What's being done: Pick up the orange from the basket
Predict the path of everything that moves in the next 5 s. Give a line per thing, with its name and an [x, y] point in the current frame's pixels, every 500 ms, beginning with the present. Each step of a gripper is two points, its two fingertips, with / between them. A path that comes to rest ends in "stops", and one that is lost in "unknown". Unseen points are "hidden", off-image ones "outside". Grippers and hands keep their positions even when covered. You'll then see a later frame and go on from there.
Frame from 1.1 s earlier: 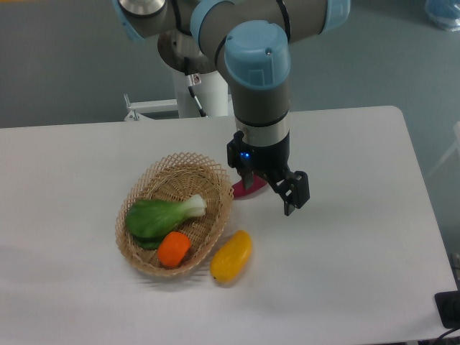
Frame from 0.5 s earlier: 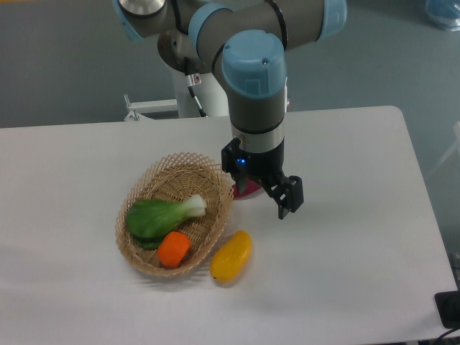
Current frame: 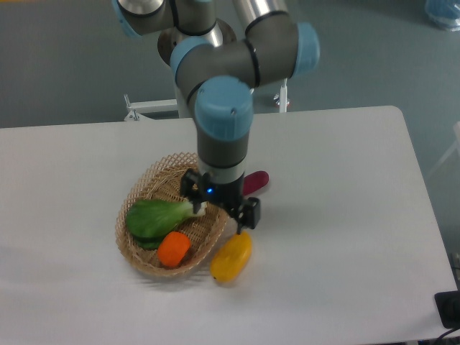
orange: [174, 249] [174, 249] [174, 249] [174, 249] [172, 249] [169, 250] [172, 247] [198, 239] [235, 225] [273, 210] [285, 209]
gripper: [241, 228]/[201, 209] [190, 249]/[153, 230] [186, 254]/[151, 234] [186, 255]/[152, 235] [188, 256]/[155, 237] [183, 254]/[161, 241] [180, 252]/[163, 243] [204, 248]/[185, 237] [244, 233]/[225, 219] [286, 216]/[267, 201] [298, 216]/[278, 202]

